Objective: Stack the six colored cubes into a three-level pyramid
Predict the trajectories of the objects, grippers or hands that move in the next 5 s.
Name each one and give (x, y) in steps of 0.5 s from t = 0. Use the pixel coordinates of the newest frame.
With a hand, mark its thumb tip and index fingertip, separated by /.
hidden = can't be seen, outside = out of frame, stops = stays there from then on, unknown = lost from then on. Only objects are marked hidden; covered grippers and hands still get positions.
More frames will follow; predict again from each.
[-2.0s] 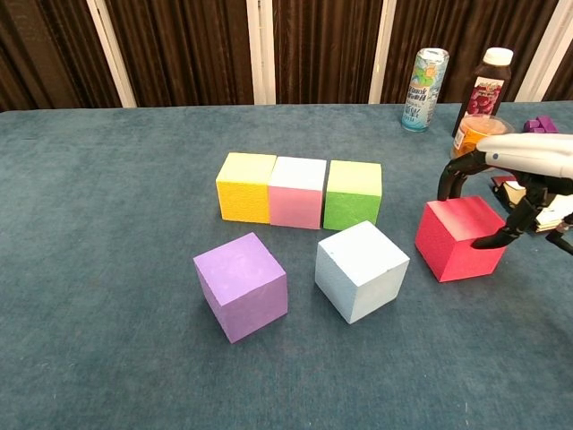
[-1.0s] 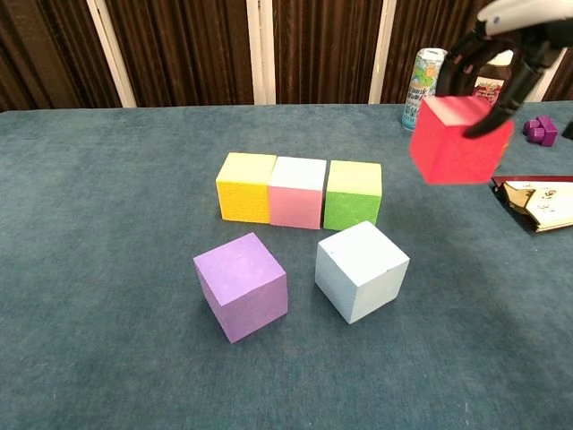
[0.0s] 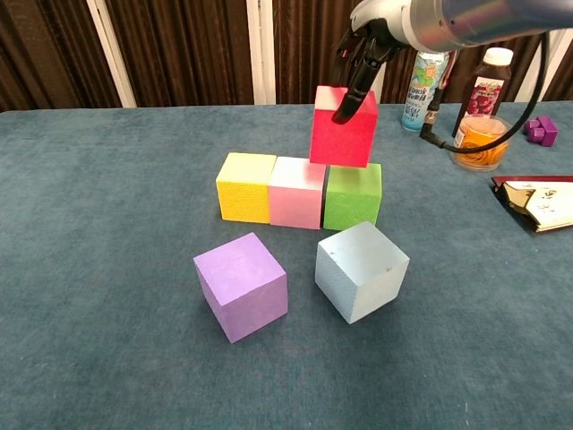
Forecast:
red cube: (344, 126) (332, 145) (328, 145) stops
right robot hand: (336, 120)/(332, 85) (324, 139)/(321, 105) (320, 141)/(318, 106) (319, 143)/(317, 109) (318, 145)/(316, 110) (319, 146)/(317, 111) (319, 144)/(318, 110) (319, 146)/(316, 111) (320, 145)/(315, 110) (318, 145)/(313, 109) (323, 142)/(321, 108)

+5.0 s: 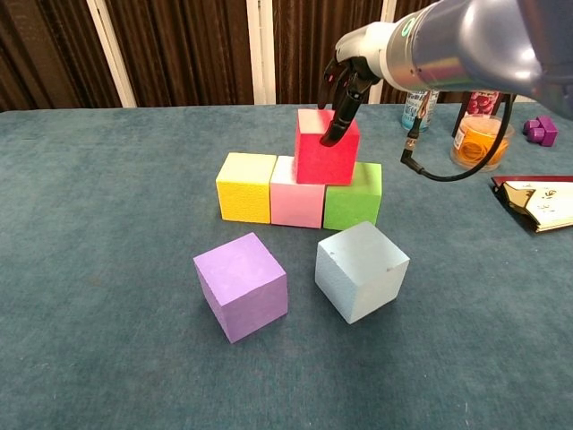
right robot hand: (323, 142)/(321, 108) (316, 147)/(314, 110) (317, 142)/(316, 106) (313, 143)/(314, 106) (313, 145)/(315, 108) (313, 144)/(314, 106) (313, 148)/(315, 110) (315, 148)/(316, 110) (316, 149)/(316, 109) (312, 148)/(313, 108) (311, 147)/(312, 105)

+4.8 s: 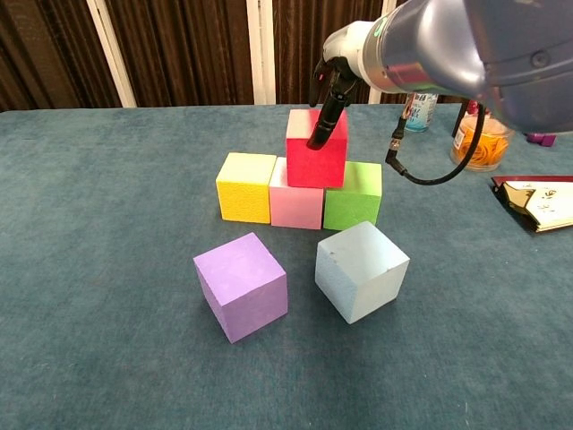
left robot hand: outside outside outside outside outside outside outside (19, 203)/(96, 140) (113, 256)/(209, 192) (165, 280)/(258, 224) (202, 294)/(284, 248)
right robot hand: (311, 146)/(312, 107) (311, 149)/(311, 103) (312, 151)/(310, 100) (305, 150)/(304, 87) (368, 84)/(387, 4) outside outside outside outside outside outside

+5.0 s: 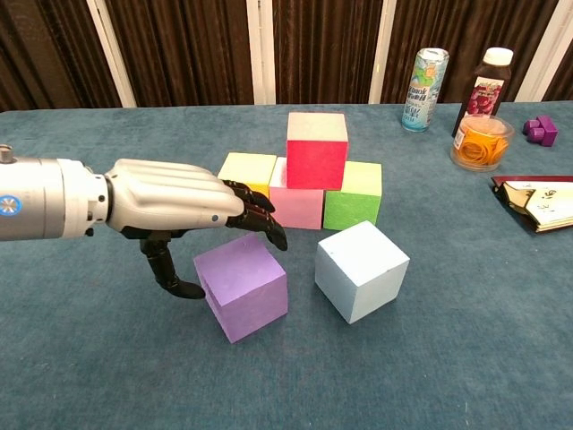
purple cube: (242, 286) (247, 286) (229, 246) (189, 174) (174, 114) (200, 114) (209, 123) (222, 130) (237, 134) (246, 136) (251, 141)
left robot hand: (202, 294)/(284, 248) (216, 297)/(286, 261) (201, 255)/(265, 215) (167, 181)/(214, 140) (160, 120)/(194, 78) (192, 120)/(219, 79) (205, 128)/(225, 88) (219, 133)/(237, 95) (235, 139)/(252, 99) (245, 141)/(261, 101) (249, 145)/(266, 104)

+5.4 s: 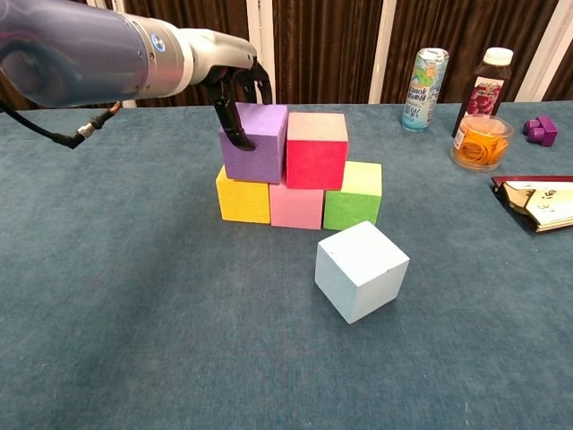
left robot hand: (252, 147)/(268, 106) (254, 150)/(270, 107) (256, 152)/(273, 108) (259, 151)/(276, 107) (253, 145)/(275, 95) (234, 121)/(262, 62) (150, 72)/(178, 12) outside outside outside outside
right robot hand: outside outside outside outside outside outside outside outside (554, 291)/(506, 186) (497, 297)/(428, 193) (442, 281)/(380, 185)

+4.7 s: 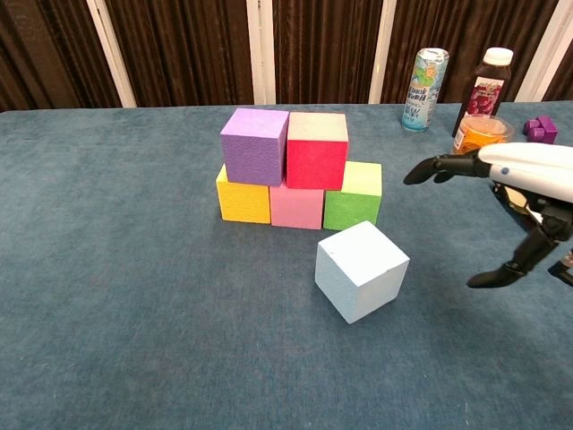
light blue cube: (361, 271) (361, 271) (361, 271) (361, 271) (361, 271) (361, 271) (363, 270) (403, 244) (509, 150) (441, 68) (319, 69)
right robot hand: (470, 283)/(406, 182) (424, 280)/(362, 187) (400, 287)/(346, 200) (395, 288)/(343, 213) (387, 292)/(338, 224) (375, 290)/(334, 233) (374, 287)/(342, 230) (417, 256)/(386, 199) (528, 140)/(508, 97) (448, 56)/(433, 22) (314, 65)/(306, 28)

